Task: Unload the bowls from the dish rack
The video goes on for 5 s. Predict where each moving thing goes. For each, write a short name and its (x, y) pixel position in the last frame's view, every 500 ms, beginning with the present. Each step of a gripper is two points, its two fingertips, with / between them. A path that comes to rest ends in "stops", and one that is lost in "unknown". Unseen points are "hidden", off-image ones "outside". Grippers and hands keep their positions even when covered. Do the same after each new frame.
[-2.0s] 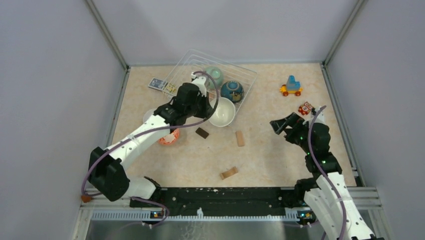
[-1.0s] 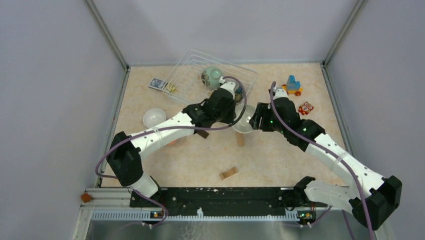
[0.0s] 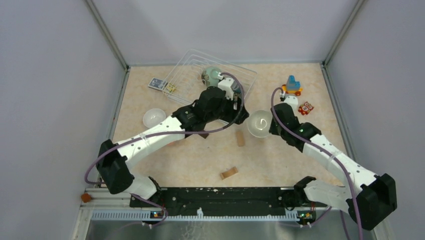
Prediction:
large cream bowl: (260, 124) (272, 121) (268, 107) (267, 98) stops
robot's left gripper: (234, 110)/(248, 114) (213, 101)/(231, 105) (203, 100)/(222, 104) (199, 99)/(218, 103) (199, 100)/(218, 104) (201, 103)/(220, 107) (193, 95)/(211, 95) (190, 86)/(208, 86) (194, 81)/(211, 79) (195, 75)/(210, 75) (200, 68)/(215, 69)
robot's right gripper: (273, 125)/(274, 125) (282, 125)/(283, 125) (277, 112)/(277, 112) (275, 101)/(281, 104) (275, 103)/(287, 107) (271, 108)/(284, 112) (272, 119)/(283, 122) (273, 123)/(286, 130) stops

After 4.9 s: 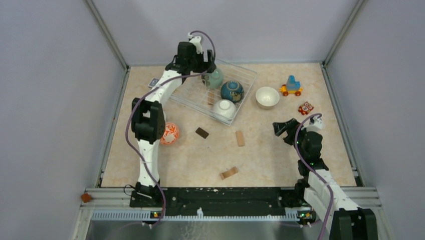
pale green bowl: (212, 78) (212, 78) (212, 78) (212, 78) (214, 78) (213, 78) (212, 78) (212, 78) (214, 78) (218, 77) (224, 73)
robot's left gripper: (200, 66)/(215, 67) (201, 71)/(216, 71) (201, 72)/(215, 72) (202, 73)/(215, 71) (203, 73)/(216, 71) (211, 72)/(221, 68) (200, 69)/(214, 66) (199, 73)/(214, 71) (203, 76)/(217, 73) (208, 76)/(220, 71) (216, 72)/(224, 67)

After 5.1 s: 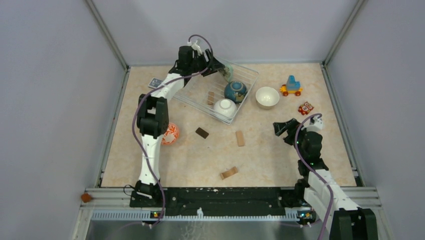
pale green bowl: (224, 72) (224, 72) (224, 72) (224, 72) (223, 72) (225, 69) (226, 66) (252, 92) hidden hidden hidden
robot's left gripper: (217, 70)/(224, 66) (218, 72)/(224, 68) (220, 79)/(225, 73) (222, 70)/(225, 66) (225, 67)/(225, 67) (226, 65)/(226, 65) (227, 62)/(227, 62) (258, 94)/(258, 94) (265, 132)/(265, 132) (261, 137)/(262, 138) (263, 133)/(268, 142)
robot's right gripper: (275, 123)/(288, 130) (275, 123)/(288, 130) (275, 123)/(288, 130) (275, 123)/(288, 130) (275, 123)/(288, 130) (275, 123)/(288, 130) (274, 124)/(286, 130) (281, 111)/(294, 121) (297, 118)/(310, 132) (289, 126)/(303, 136) (289, 129)/(300, 140)

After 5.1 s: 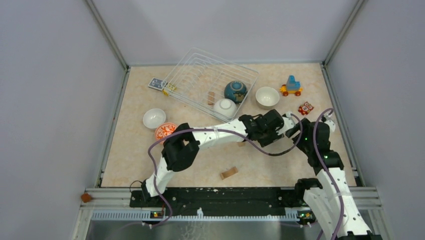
pale green bowl: hidden (267, 129) (263, 128) (265, 128) (281, 123) (286, 114) (291, 103) stops
robot's left gripper: (263, 133)/(268, 142) (252, 124)/(260, 134) (225, 112)/(239, 120) (213, 109)/(229, 116) (206, 112)/(224, 117) (204, 114)/(222, 118) (203, 114)/(221, 118) (206, 115)/(224, 120) (212, 99)/(230, 103) (211, 102)/(224, 105) (213, 103)/(223, 105)
robot's right gripper: (287, 130)/(297, 140) (276, 131)/(281, 135) (273, 131)/(277, 134) (275, 134)/(275, 134) (294, 129)/(294, 130) (298, 121)/(298, 122) (298, 107)/(302, 112) (293, 101)/(305, 110) (274, 113)/(289, 117) (273, 116)/(288, 119) (270, 115)/(285, 118)

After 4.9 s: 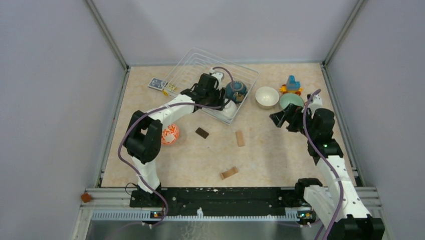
small white bowl: (224, 108) (221, 106) (213, 101) (214, 101) (215, 101) (215, 101) (215, 101) (215, 101) (213, 101) stops
robot's left gripper: (213, 104)/(224, 106) (211, 99)/(217, 99) (209, 91)/(215, 91) (207, 87)/(222, 89) (205, 90)/(221, 93) (205, 92)/(216, 93) (200, 90)/(206, 90) stops
robot's right gripper: (271, 115)/(285, 118) (270, 115)/(285, 118) (271, 115)/(286, 118) (266, 112)/(280, 116) (258, 110)/(273, 114) (237, 99)/(250, 101) (220, 92)/(233, 99) (214, 95)/(227, 104) (211, 96)/(225, 105) (210, 92)/(224, 101) (210, 90)/(222, 101)

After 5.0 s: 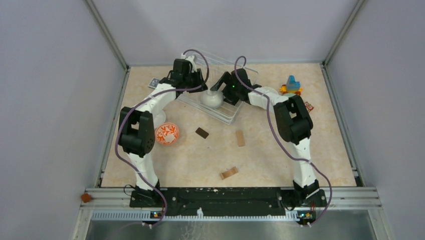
small white bowl: (211, 99) (212, 99) (216, 98) (224, 96) (228, 98) (227, 100) (226, 103) (225, 104) (223, 105) (219, 104) (222, 97)
robot's left gripper: (202, 89)/(207, 88) (200, 87)/(206, 86) (200, 87)/(206, 86) (197, 97)/(202, 96) (189, 97)/(195, 96) (182, 98)/(188, 97) (179, 99)/(185, 98) (178, 99)/(185, 98) stops
robot's right gripper: (210, 90)/(222, 100) (211, 91)/(220, 100) (215, 93)/(226, 98) (221, 89)/(234, 89) (221, 95)/(234, 89) (214, 100)/(229, 89) (213, 103)/(223, 97) (215, 103)/(224, 98) (229, 96)/(239, 94) (229, 103)/(229, 103) (234, 91)/(234, 91)

